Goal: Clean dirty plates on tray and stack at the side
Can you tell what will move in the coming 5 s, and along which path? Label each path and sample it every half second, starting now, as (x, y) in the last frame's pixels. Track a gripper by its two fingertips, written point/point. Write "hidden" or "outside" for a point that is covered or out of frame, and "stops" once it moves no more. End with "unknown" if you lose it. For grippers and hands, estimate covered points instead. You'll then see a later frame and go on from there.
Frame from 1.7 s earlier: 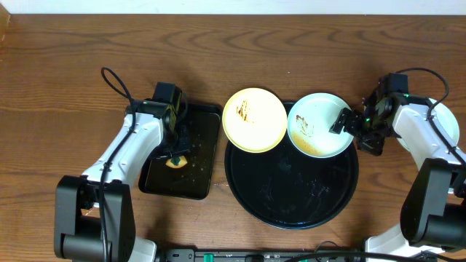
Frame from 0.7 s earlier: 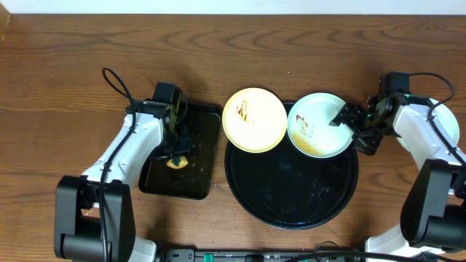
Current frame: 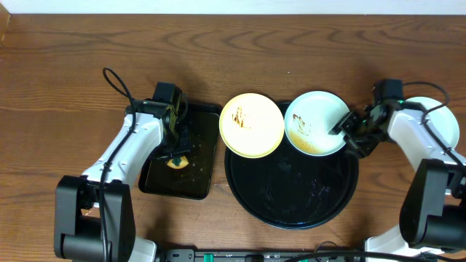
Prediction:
pale green plate: (317, 124) (315, 121) (315, 121) (316, 127) (316, 135) (313, 144) (314, 153) (316, 162) (316, 167) stops
yellow plate: (251, 125) (250, 130) (250, 133) (252, 133) (255, 130) (259, 125) (260, 123) (261, 122) stops
yellow-green sponge: (177, 160) (177, 160) (181, 161) (206, 154) (254, 139) (290, 144) (298, 149) (307, 154) (312, 163) (313, 176) (312, 182)
robot's left gripper: (177, 152)/(179, 152) (177, 152)/(179, 152) (179, 152)/(180, 152) (208, 151)/(210, 151) (252, 135)/(253, 135) (303, 147)/(304, 147) (311, 156)/(312, 157) (313, 154)/(314, 154) (310, 159)/(311, 159) (317, 174)/(319, 174) (322, 178)/(323, 179)
robot's right gripper: (331, 132)/(344, 148) (327, 142)/(332, 150) (330, 150)/(330, 150) (336, 153)/(336, 153) (337, 162)/(337, 162) (338, 166)/(338, 166) (352, 172)/(352, 172) (355, 176)/(355, 176) (348, 183)/(348, 183) stops

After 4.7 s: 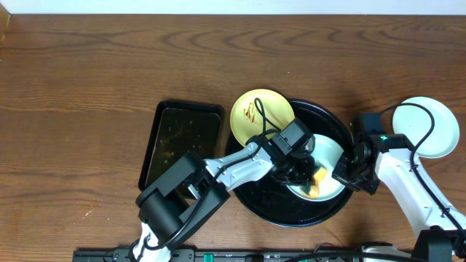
pale green plate: (315, 167) (313, 168) (312, 168) (310, 168) (307, 165) (304, 162) (300, 160) (299, 157) stops
yellow plate: (262, 121) (263, 120) (263, 119) (263, 118) (258, 118) (254, 116) (253, 111) stops
yellow-green sponge: (314, 182) (311, 182) (308, 182) (305, 182) (303, 180) (300, 178) (291, 176) (285, 168) (282, 154) (282, 141) (301, 156)
round black tray: (290, 162) (290, 162) (289, 162) (289, 162) (287, 161) (285, 160) (282, 158) stops
robot's left gripper: (317, 182)/(318, 182) (310, 183)/(311, 183) (304, 182)/(305, 182) (304, 181)/(305, 182) (304, 181)/(305, 181) (298, 178)/(300, 178) (288, 178)/(290, 178) (281, 160)/(282, 160) (282, 155)/(284, 155) (277, 142)/(279, 143) (305, 154)/(307, 155)
robot's right gripper: (345, 182)/(345, 182) (345, 183)/(345, 183) (331, 173)/(347, 181) (331, 181)/(343, 188) (333, 178)/(338, 182) (331, 172)/(331, 172) (327, 172)/(327, 172) stops

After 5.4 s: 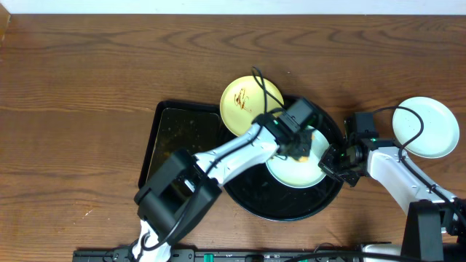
yellow-green sponge: (304, 146) (301, 135) (307, 144) (299, 154) (281, 155) (276, 148) (279, 143) (281, 132) (256, 121) (212, 111) (198, 118)
robot's left gripper: (302, 145)/(304, 145) (301, 134)/(302, 134) (308, 145)/(309, 145) (296, 155)/(298, 155) (279, 151)/(280, 151) (274, 143)/(275, 144) (277, 138)/(278, 138) (275, 120)/(276, 120) (241, 115)/(243, 116) (191, 120)/(193, 120) (187, 120)/(188, 120)
robot's right gripper: (325, 173)/(325, 173) (325, 173)/(325, 173) (325, 173)/(325, 173) (325, 173)/(325, 173) (325, 173)/(325, 173) (325, 173)/(325, 173) (325, 173)/(325, 173) (325, 173)/(325, 173) (325, 171)/(325, 171) (331, 156)/(331, 156) (315, 149)/(338, 162)

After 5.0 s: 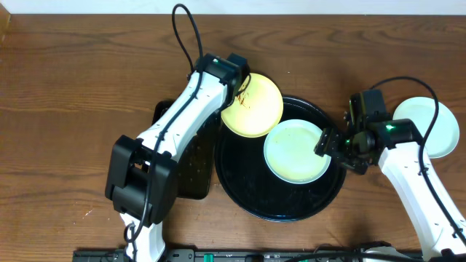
pale green plate: (297, 151) (297, 151) (297, 151) (296, 147) (296, 147) (297, 154) (307, 148) (320, 137) (331, 145) stops
yellow plate: (251, 105) (251, 105) (251, 105) (249, 101) (247, 95) (243, 85) stops
yellow-green sponge: (198, 118) (182, 126) (183, 127) (183, 127) (183, 127) (183, 127) (183, 127) (184, 127) (187, 127) stops
robot's left gripper: (187, 120)/(188, 120) (175, 117)/(177, 118) (178, 118)/(179, 118) (179, 118)/(180, 119) (179, 118)/(180, 119) (179, 118)/(181, 119) (179, 117)/(182, 118) (182, 116)/(184, 116) (187, 117)/(188, 117) (188, 116)/(190, 116) (188, 120)/(190, 120)
robot's right gripper: (315, 149)/(338, 162) (304, 158)/(320, 175) (304, 169)/(316, 185) (311, 161)/(316, 169) (315, 168)/(315, 168) (321, 174)/(321, 174) (337, 160)/(337, 160) (355, 141)/(355, 141) (362, 136)/(362, 136) (361, 116)/(361, 116) (356, 117)/(356, 117)

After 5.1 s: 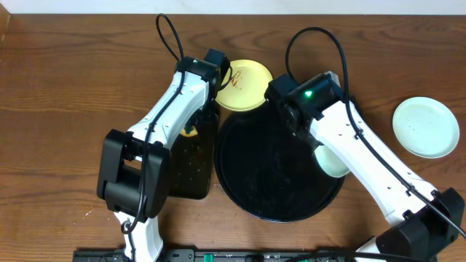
pale green plate: (333, 144) (331, 146) (351, 112) (403, 116) (426, 128) stops
robot's right gripper: (358, 119)/(358, 119) (358, 123)/(358, 123) (381, 104)/(381, 104) (461, 132)/(461, 132) (455, 155)/(455, 155) (442, 131)/(460, 155) (410, 84)/(437, 108) (319, 58)/(347, 70) (275, 65)/(298, 75) (268, 70)/(289, 83) (254, 76)/(275, 90)

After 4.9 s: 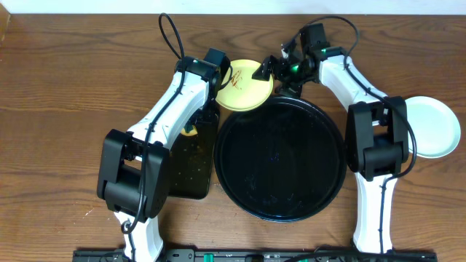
yellow plate: (243, 85) (243, 85) (243, 85) (232, 82) (227, 80) (226, 79) (225, 78) (225, 78) (231, 77) (234, 72) (262, 72)
robot's right gripper: (254, 76)/(275, 90) (255, 76)/(273, 88) (250, 77)/(268, 89) (260, 84)/(260, 84) (250, 75)/(267, 86) (245, 84)/(254, 90) (250, 91)/(250, 91) (251, 92)/(251, 92) (259, 83)/(259, 83) (263, 77)/(263, 77) (294, 75)/(294, 75)

